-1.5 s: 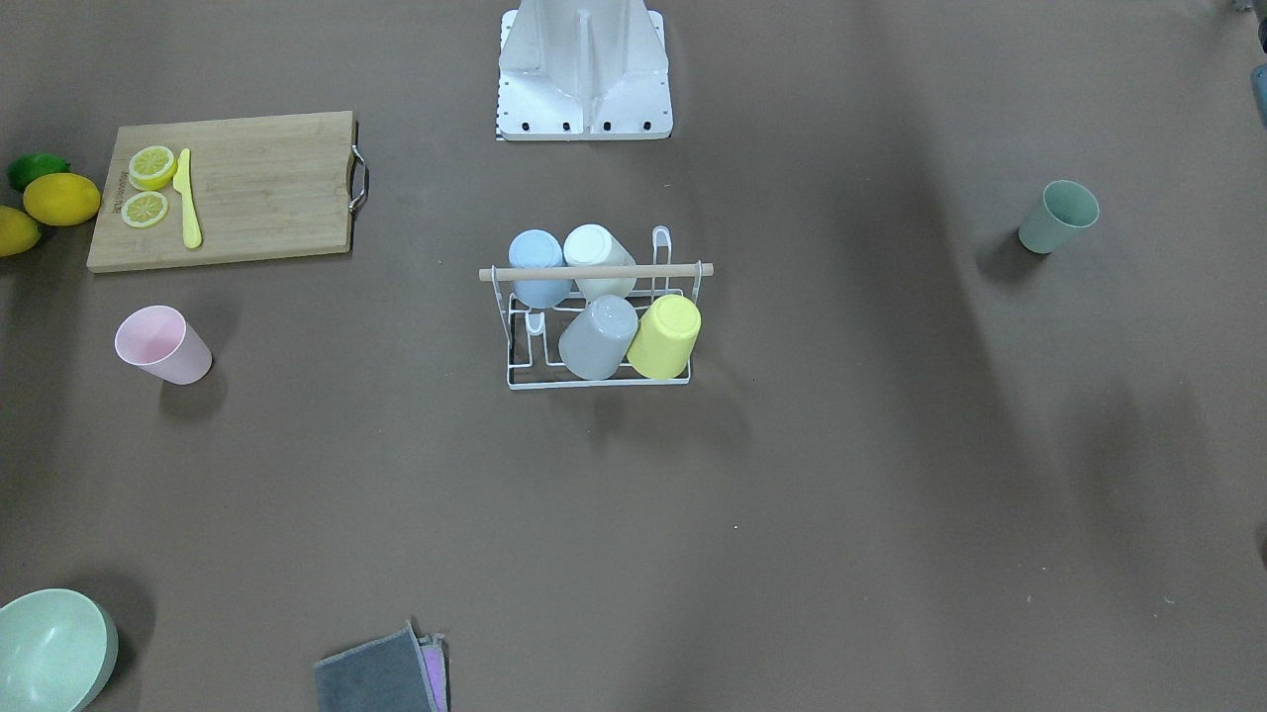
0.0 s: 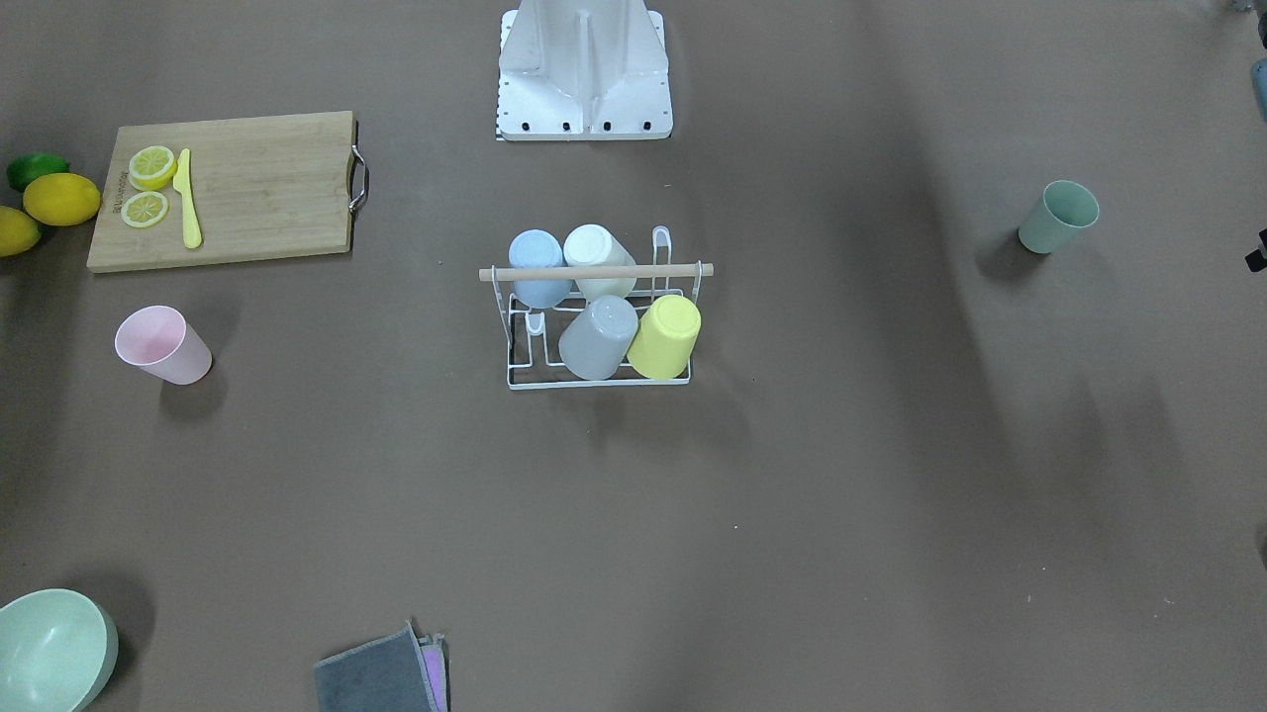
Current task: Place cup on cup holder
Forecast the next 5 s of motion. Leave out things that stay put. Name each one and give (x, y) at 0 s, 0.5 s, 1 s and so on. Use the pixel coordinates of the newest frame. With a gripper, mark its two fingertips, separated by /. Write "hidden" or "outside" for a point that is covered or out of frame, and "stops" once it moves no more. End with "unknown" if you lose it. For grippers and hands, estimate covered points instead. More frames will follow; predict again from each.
robot's left gripper: outside/(1247, 263) outside/(1245, 246) outside/(1244, 238) outside/(1243, 231) outside/(1245, 222) outside/(1239, 197) outside/(1236, 188) outside/(1234, 186) outside/(1234, 185) outside/(1241, 199) outside/(1245, 231)
robot's right gripper: outside outside outside outside outside (2, 405)/outside (109, 416)/(15, 417) (150, 417)/(67, 428) (173, 407)/(96, 421) (185, 393)/(109, 407) (202, 381)/(126, 397)

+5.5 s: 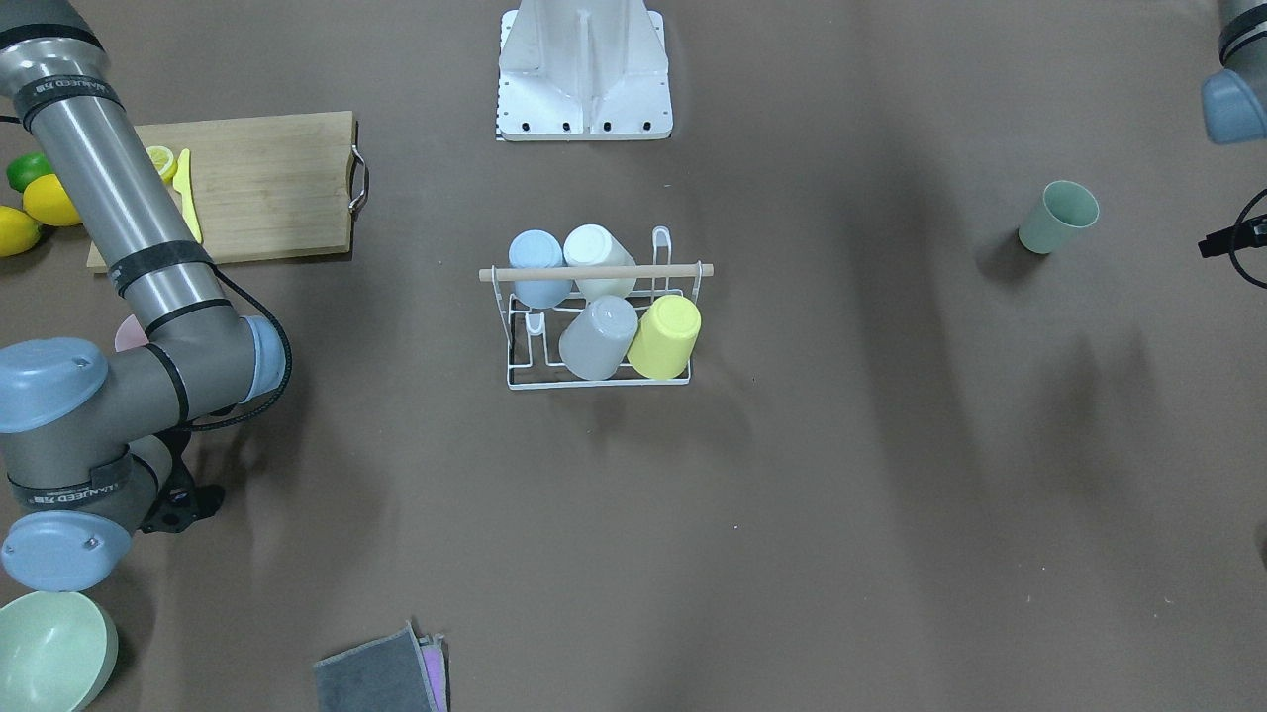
robot's left gripper: outside/(1205, 250) (1247, 248)/(1181, 266) (1245, 269)/(1176, 290) (1249, 303)/(1177, 328) (1226, 332)/(1154, 359) (1195, 330)/(1122, 350) (1155, 301)/(1088, 318) (1149, 289)/(1081, 298) (1139, 278)/(1071, 283) (1125, 270)/(1059, 274) (1124, 265)/(1060, 266)
robot's right gripper: (227, 366)/(154, 385) (228, 361)/(156, 380) (222, 359)/(150, 377) (209, 356)/(137, 375) (206, 354)/(133, 373) (210, 350)/(138, 369) (212, 347)/(141, 366) (216, 347)/(145, 366) (216, 347)/(150, 365) (210, 345)/(158, 358) (203, 344)/(149, 358)

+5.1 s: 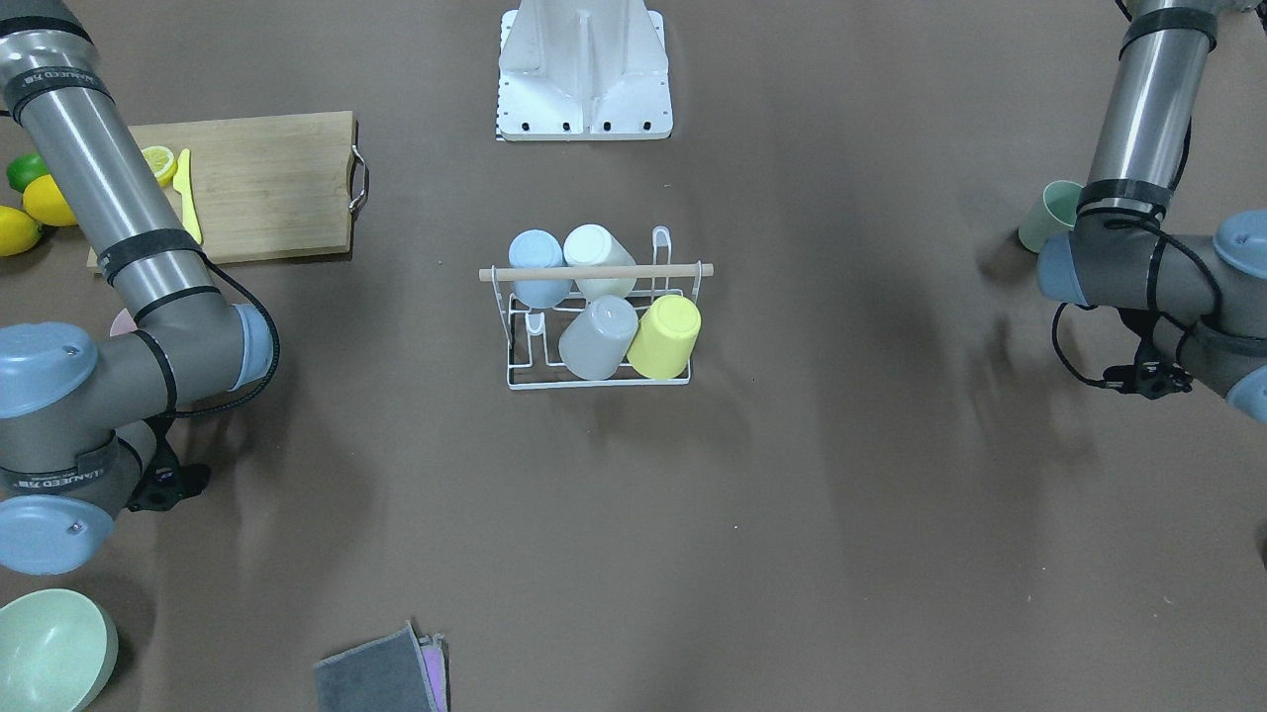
pink cup: (160, 346) (133, 353) (105, 360) (79, 396) (54, 458) (97, 484) (190, 483) (275, 462) (344, 403) (414, 345) (465, 304)
robot's left gripper: (1121, 265)/(1058, 267) (1113, 263)/(1051, 266) (1110, 252)/(1048, 257) (1106, 248)/(1045, 253) (1092, 246)/(1032, 251) (1091, 242)/(1031, 246) (1088, 238)/(1028, 242) (1085, 228)/(1025, 231) (1085, 220)/(1026, 222) (1086, 217)/(1028, 219) (1076, 214)/(1033, 215)
robot's right gripper: (198, 346)/(144, 360) (175, 356)/(118, 371) (161, 362)/(99, 383) (99, 379)/(27, 411) (95, 449)/(16, 486) (119, 498)/(33, 543) (210, 500)/(129, 554) (359, 433)/(295, 489) (461, 321)/(405, 375) (495, 274)/(444, 329) (501, 286)/(453, 342)

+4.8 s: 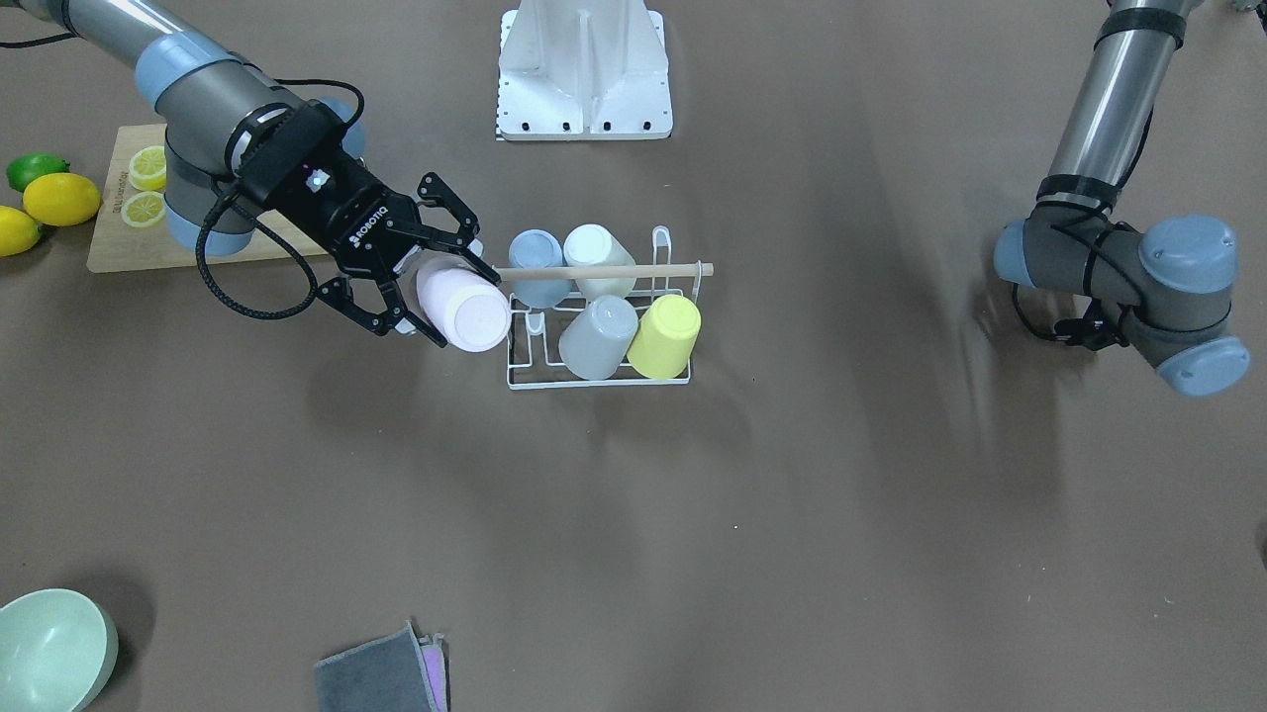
pink cup: (461, 305) (473, 302) (486, 306) (501, 316) (516, 323) (527, 312) (529, 306) (532, 299) (534, 298) (533, 309) (531, 320)
green cup: hidden hidden hidden hidden (1109, 280) (1110, 352) (1104, 388) (1099, 411) (1078, 416) (1011, 373) (944, 331)
robot's left gripper: (1083, 216)/(1030, 217) (1076, 212)/(1033, 214) (1075, 215)/(1032, 217) (1089, 233)/(1045, 233) (1127, 265)/(1082, 264) (1126, 348)/(1080, 349) (1118, 407)/(1074, 408) (1108, 431)/(1067, 426) (1107, 435)/(1070, 419) (1085, 426)/(1049, 394) (971, 373)/(940, 328)
robot's right gripper: (498, 285)/(448, 341) (514, 275)/(469, 332) (526, 267)/(487, 324) (534, 283)/(494, 338) (544, 304)/(504, 357) (554, 290)/(517, 344) (555, 286)/(518, 339) (559, 277)/(524, 331) (559, 273)/(525, 326) (559, 272)/(525, 325) (553, 266)/(510, 333)

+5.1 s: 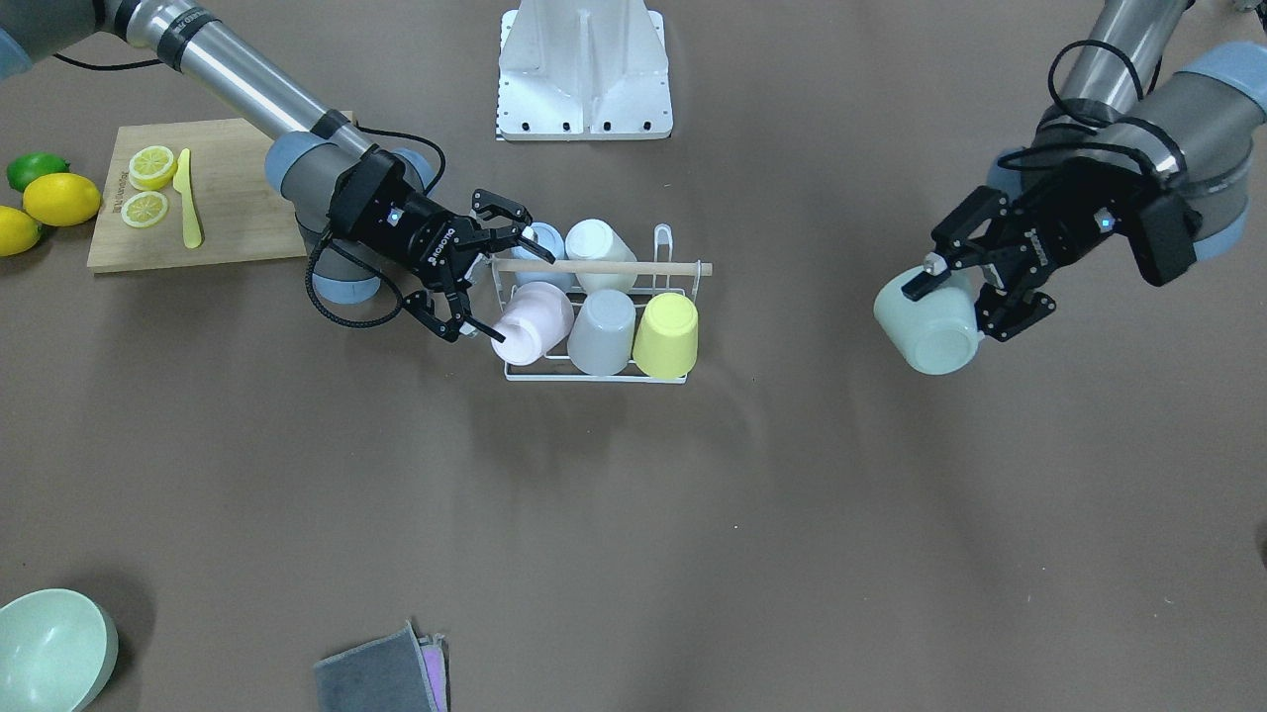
green cup: (928, 320) (835, 259) (742, 198) (694, 183) (687, 212) (681, 242) (684, 252) (680, 263) (675, 272) stops
robot's left gripper: (940, 352)/(910, 304) (825, 278)/(800, 222) (732, 218)/(710, 157) (687, 198)/(663, 141) (689, 246)/(655, 196) (693, 277)/(656, 231) (694, 281)/(657, 236) (723, 295)/(668, 239) (736, 299)/(679, 244) (846, 366)/(775, 323) (953, 444)/(870, 431)
robot's right gripper: (551, 262)/(504, 335) (545, 266)/(497, 341) (522, 289)/(467, 369) (488, 342)/(419, 427) (421, 404)/(326, 475) (322, 444)/(205, 487) (291, 443)/(170, 481) (209, 423)/(86, 454) (156, 406)/(35, 437) (57, 366)/outside outside

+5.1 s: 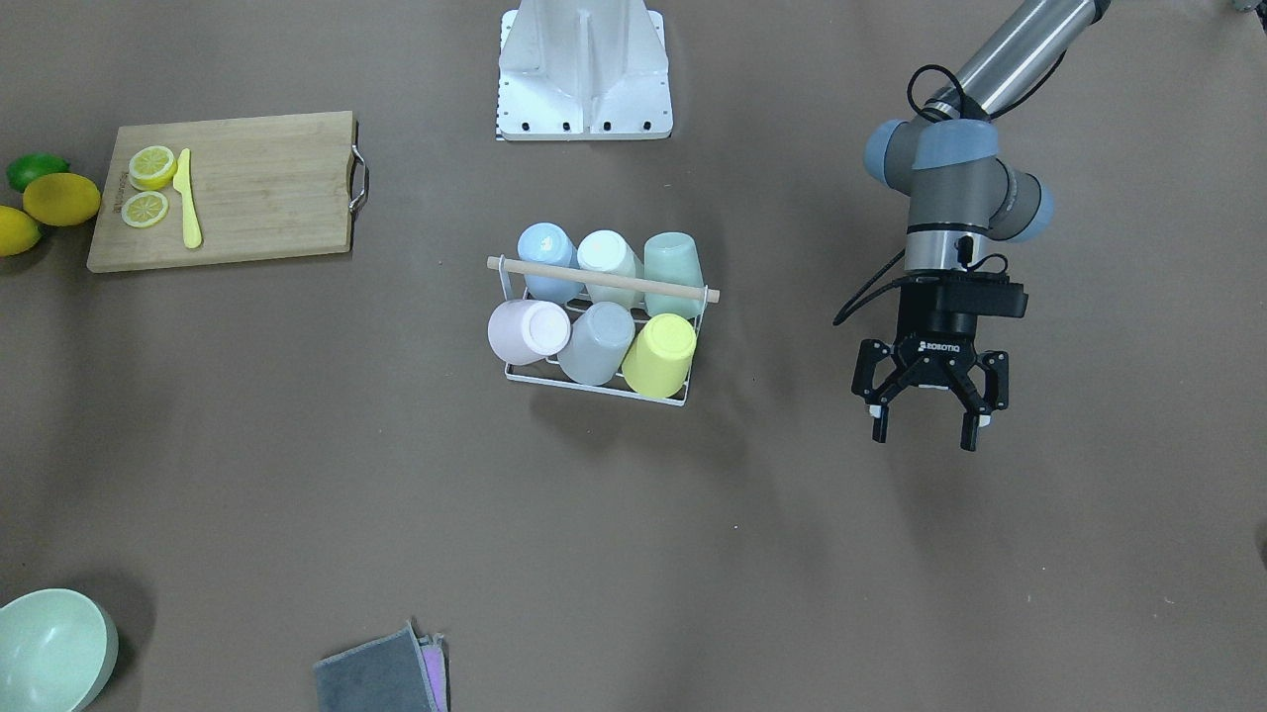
robot's left gripper: (963, 452)/(880, 444) (1026, 464)/(945, 469) (1105, 459)/(1024, 471) (1216, 439)/(1127, 449) outside/(1195, 391) outside/(1213, 341) outside/(1263, 295) outside outside outside outside/(1265, 188)

